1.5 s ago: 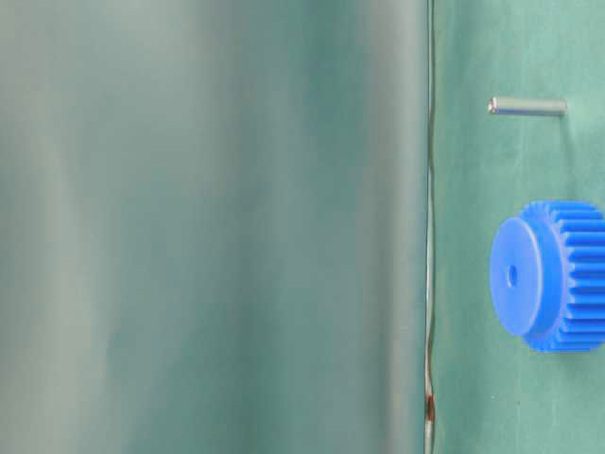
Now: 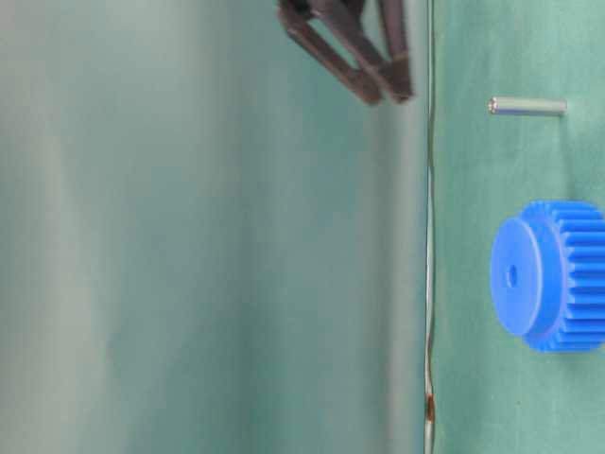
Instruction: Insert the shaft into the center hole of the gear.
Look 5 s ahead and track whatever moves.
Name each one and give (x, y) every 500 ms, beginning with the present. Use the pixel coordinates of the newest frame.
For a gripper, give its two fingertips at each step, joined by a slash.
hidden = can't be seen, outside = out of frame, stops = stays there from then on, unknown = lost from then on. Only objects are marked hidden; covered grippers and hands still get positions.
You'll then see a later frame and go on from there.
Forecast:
silver metal shaft: (527, 107) (527, 107) (514, 111) (496, 115) (438, 125) (439, 184) (439, 244) (464, 270) (460, 273) (480, 278) (500, 278)
black robot gripper: (405, 98)/(374, 101) (498, 105)/(458, 105) (497, 112)/(468, 111) (472, 120)/(459, 117) (410, 133)/(405, 128) (410, 192)/(405, 187) (409, 251)/(405, 246) (436, 283)/(431, 278) (433, 288)/(428, 284) (455, 292)/(449, 287) (474, 294)/(469, 288)

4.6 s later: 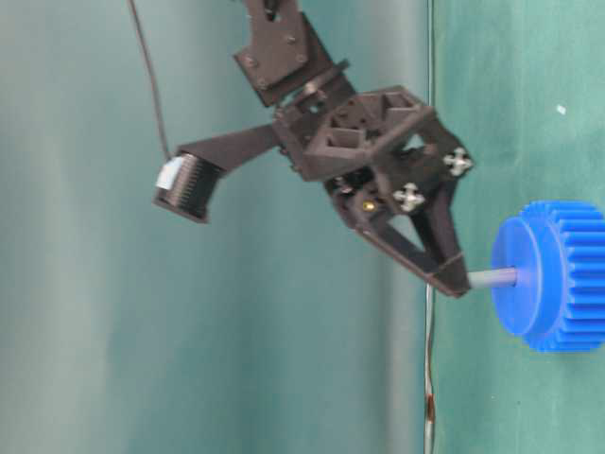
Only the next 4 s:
silver metal shaft: (487, 279) (503, 278) (482, 282) (479, 281) (483, 271) (493, 271) (536, 271) stops
black robot gripper: (461, 293)/(456, 288) (477, 294)/(472, 288) (455, 297)/(450, 292) (453, 296)/(448, 290) (457, 278)/(451, 274) (467, 280)/(461, 275) (510, 283)/(504, 278) (516, 285)/(491, 276) (425, 286)/(402, 274)

